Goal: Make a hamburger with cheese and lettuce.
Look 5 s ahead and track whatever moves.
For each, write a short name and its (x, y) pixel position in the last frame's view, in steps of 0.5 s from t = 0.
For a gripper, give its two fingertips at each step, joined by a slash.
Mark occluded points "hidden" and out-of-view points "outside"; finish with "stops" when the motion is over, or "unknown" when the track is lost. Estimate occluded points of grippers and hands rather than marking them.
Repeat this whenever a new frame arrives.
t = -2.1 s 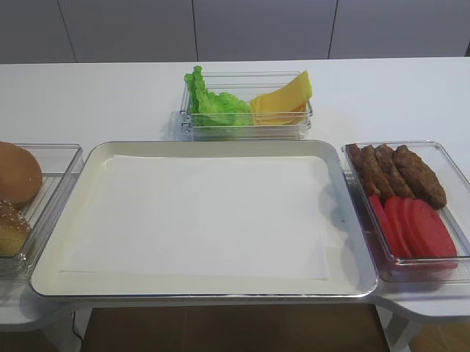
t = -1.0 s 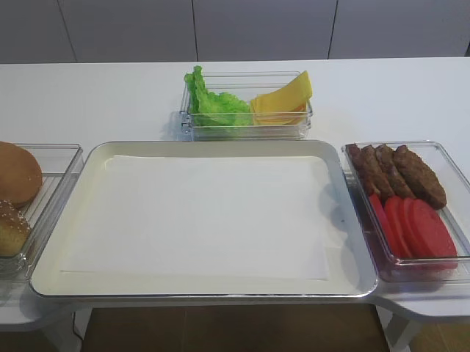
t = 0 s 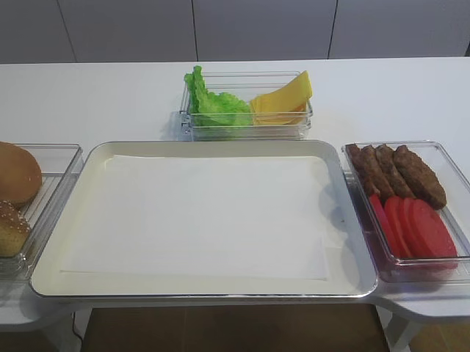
right gripper: outside outside outside outside outside (440, 112)/(438, 98) (430, 123)/(425, 110) (435, 141)/(429, 127) (434, 141)/(427, 127) (433, 142)/(426, 127) (427, 144)/(419, 129)

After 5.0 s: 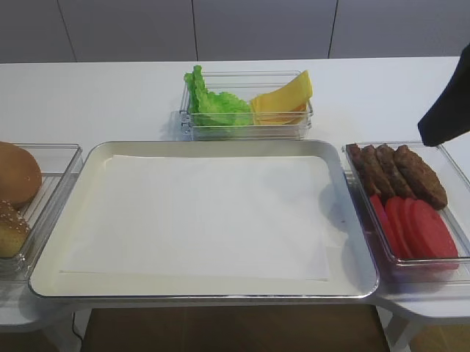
plain bottom bun: (12, 175) (12, 175) (12, 175) (12, 174) (13, 174) (14, 174) (16, 173) (17, 171) (19, 169) (20, 168) (23, 166)
sesame top bun: (4, 228) (4, 228) (4, 228) (5, 228) (5, 228) (5, 228) (6, 226) (7, 225) (9, 222) (11, 219) (14, 217)
clear plastic bun bin: (16, 209) (16, 209) (16, 209) (17, 209) (17, 209) (18, 209) (20, 208) (21, 206) (23, 204) (25, 202) (27, 200)

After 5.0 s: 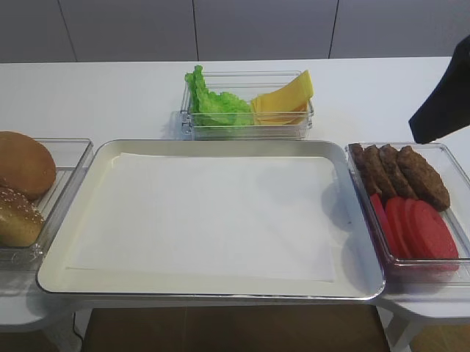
plain bottom bun: hidden hidden hidden (1, 158) (2, 151) (3, 144) (11, 131) (26, 114) (58, 92) (99, 105) (139, 121)
plain bottom bun: (23, 166) (23, 166) (23, 166) (23, 165) (35, 164) (48, 164) (61, 169) (60, 172) stops
left gripper: outside outside outside outside outside outside outside (7, 89)/(1, 92) (39, 71)/(30, 73) (86, 84)/(76, 85) (134, 103)/(124, 101)
right gripper: (419, 142)/(410, 126) (419, 142)/(410, 126) (418, 142)/(410, 125) (417, 141)/(409, 125) (417, 141)/(409, 125) (417, 141)/(409, 125) (419, 142)/(411, 126) (422, 144)/(414, 129) (440, 151)/(431, 135) (447, 153)/(438, 138) (455, 153)/(448, 140)

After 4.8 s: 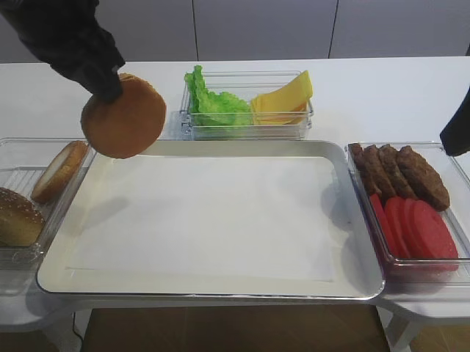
plain bottom bun: (123, 117) (162, 128) (190, 138) (197, 145) (199, 153) (201, 160) (204, 166) (207, 168) (209, 177) (212, 192) (211, 194)
left gripper: (115, 97)/(105, 95) (164, 113)/(153, 109) (198, 131)/(187, 124) (207, 145)/(195, 136) (209, 153)/(197, 144) (212, 161)/(200, 151) (215, 168)/(202, 157) (217, 170)/(204, 159) (217, 174)/(200, 162) (212, 180)/(197, 166) (199, 186)/(209, 170)
right gripper: (450, 154)/(441, 139) (462, 153)/(457, 141) (469, 151)/(467, 142) stops

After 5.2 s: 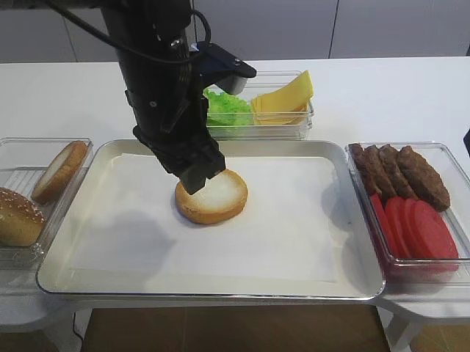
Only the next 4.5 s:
left gripper: (193, 188)/(214, 171) (182, 112)/(174, 100) (172, 36)/(134, 30) outside outside outside outside outside outside outside

